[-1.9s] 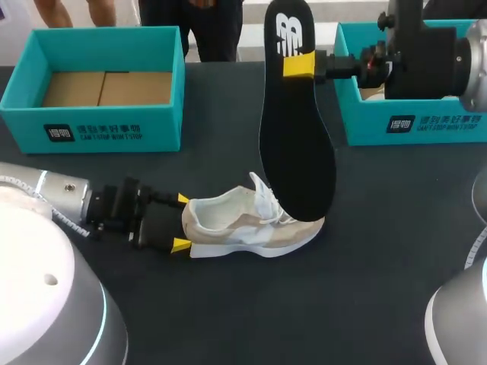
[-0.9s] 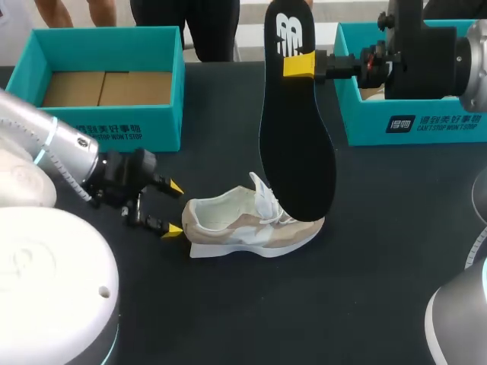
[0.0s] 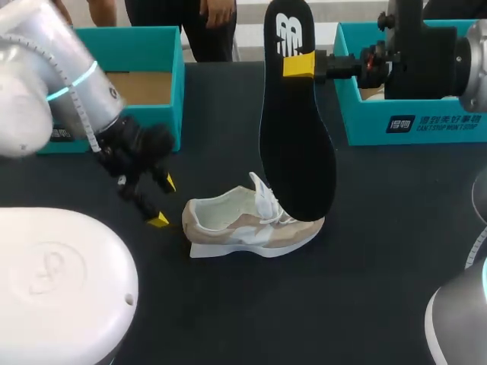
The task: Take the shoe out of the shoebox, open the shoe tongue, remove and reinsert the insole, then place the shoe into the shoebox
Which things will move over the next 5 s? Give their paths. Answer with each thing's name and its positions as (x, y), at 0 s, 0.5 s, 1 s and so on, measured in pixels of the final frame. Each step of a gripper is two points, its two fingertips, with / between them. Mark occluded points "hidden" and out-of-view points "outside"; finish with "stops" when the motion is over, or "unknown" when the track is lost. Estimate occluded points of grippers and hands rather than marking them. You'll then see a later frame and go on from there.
beige and white sneaker: (250, 224) (250, 224) (250, 224) (250, 224) (250, 224) (250, 224) (250, 224) (250, 224) (248, 225) (243, 221) (235, 212)
robot's left gripper: (170, 196)/(165, 226) (171, 191)/(165, 220) (194, 186)/(191, 218) (197, 193)/(196, 225) (203, 190)/(202, 222) (226, 180)/(226, 209) (235, 196)/(236, 210) (241, 206)/(241, 216) (240, 215)/(240, 216) (240, 210)/(240, 210) (237, 199)/(236, 199)

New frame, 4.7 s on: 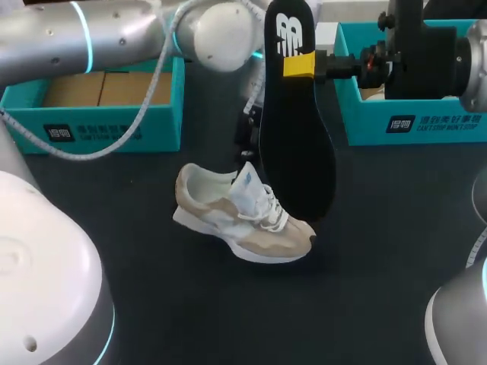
beige and white sneaker: (240, 217) (232, 209) (244, 207) (253, 218) (247, 233) (245, 237) stops
black and blue insole: (295, 117) (295, 117) (295, 117) (295, 117) (295, 117) (295, 117) (295, 117) (295, 117) (299, 114) (317, 99) (320, 107)
robot's left gripper: (239, 203)/(238, 203) (237, 199)/(235, 199) (252, 193)/(250, 192) (261, 209)/(260, 209) (256, 223)/(255, 223) (266, 227)/(248, 221) (290, 188)/(252, 186) (275, 149)/(234, 151) (260, 102)/(216, 109) (243, 78)/(198, 93) (224, 63)/(185, 86)
robot's right gripper: (283, 72)/(283, 72) (283, 72)/(283, 72) (283, 72)/(283, 72) (283, 72)/(283, 72) (283, 72)/(283, 72) (283, 72)/(283, 72) (283, 72)/(283, 72) (283, 72)/(283, 73) (283, 72)/(283, 72) (313, 52)/(314, 53) (322, 64)/(322, 65)

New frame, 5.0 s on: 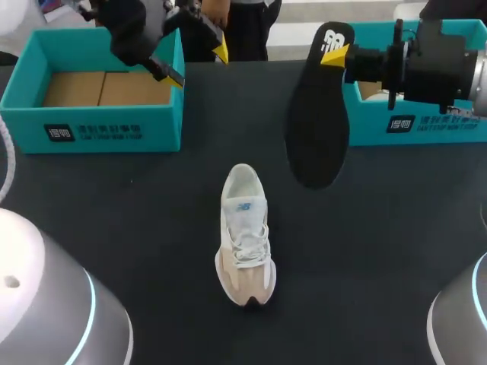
black and blue insole: (320, 107) (317, 108) (310, 108) (303, 107) (293, 104) (277, 104) (264, 103) (263, 97) (241, 93) (234, 95) (226, 98)
robot's left gripper: (224, 63)/(185, 86) (217, 63)/(185, 92) (218, 70)/(194, 101) (240, 83)/(225, 118) (241, 77)/(235, 117) (253, 78)/(250, 118) (264, 89)/(262, 107) (264, 97)/(264, 99) (242, 93)/(242, 96) (229, 96)/(229, 99) (229, 99)/(229, 102)
robot's right gripper: (322, 64)/(322, 65) (320, 65)/(320, 66) (320, 71)/(320, 72) (302, 67)/(302, 69) (291, 67)/(291, 68) (280, 68)/(280, 69) (265, 68)/(265, 69) (264, 65)/(264, 66) (273, 48)/(275, 79) (284, 48)/(285, 89) (293, 59)/(293, 98)

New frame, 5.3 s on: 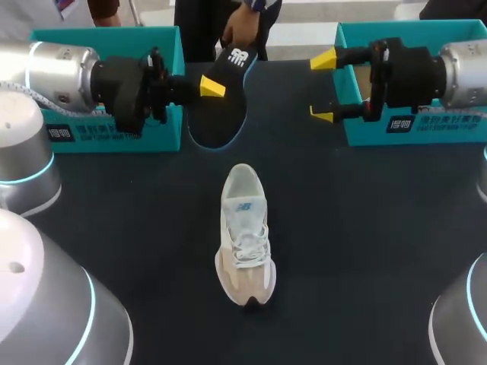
black and blue insole: (221, 100) (217, 101) (213, 102) (217, 101) (221, 96) (223, 92) (226, 94) (228, 104) (232, 115) (241, 127) (243, 131)
robot's left gripper: (223, 96)/(223, 99) (215, 98)/(215, 101) (215, 98)/(215, 101) (218, 102)/(218, 106) (222, 100)/(222, 104) (223, 99)/(222, 101) (227, 96)/(227, 97) (227, 97)/(227, 96) (231, 107)/(231, 105) (243, 116)/(242, 114) (243, 115)/(243, 113)
robot's right gripper: (310, 72)/(310, 112) (330, 81)/(329, 121) (331, 81)/(329, 121) (331, 81)/(329, 121) (331, 81)/(329, 121) (331, 81)/(329, 121) (331, 81)/(329, 121) (331, 81)/(329, 121) (331, 81)/(329, 121) (331, 81)/(329, 121) (308, 87)/(321, 121)

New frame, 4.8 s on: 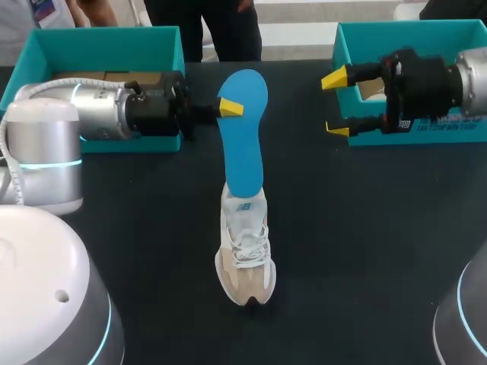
robot's right gripper: (321, 90)/(326, 127) (290, 82)/(313, 114) (283, 76)/(314, 105) (264, 83)/(305, 100) (237, 81)/(287, 91) (224, 82)/(277, 84) (203, 100)/(255, 98) (208, 97)/(261, 94) (208, 97)/(262, 95) (230, 92)/(282, 99) (268, 93)/(314, 111)

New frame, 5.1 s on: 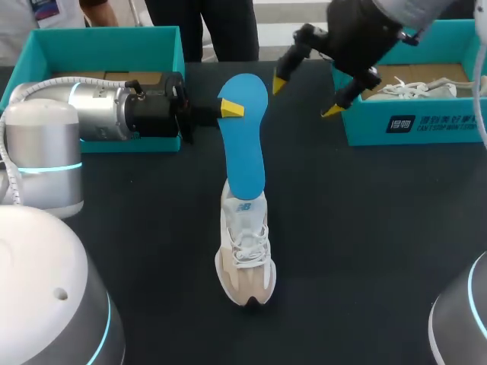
black and blue insole: (243, 132) (243, 132) (243, 132) (243, 132) (243, 132) (242, 115) (239, 95) (233, 70) (233, 63) (233, 60) (234, 58)
robot's left gripper: (243, 117)/(243, 115) (243, 117)/(243, 115) (243, 117)/(243, 115) (243, 117)/(243, 115) (243, 117)/(243, 115) (245, 113)/(245, 112) (240, 91)/(240, 90) (233, 76)/(233, 77) (233, 70)/(233, 72) stops
robot's right gripper: (275, 94)/(319, 114) (296, 95)/(328, 123) (310, 87)/(327, 120) (314, 89)/(319, 122) stops

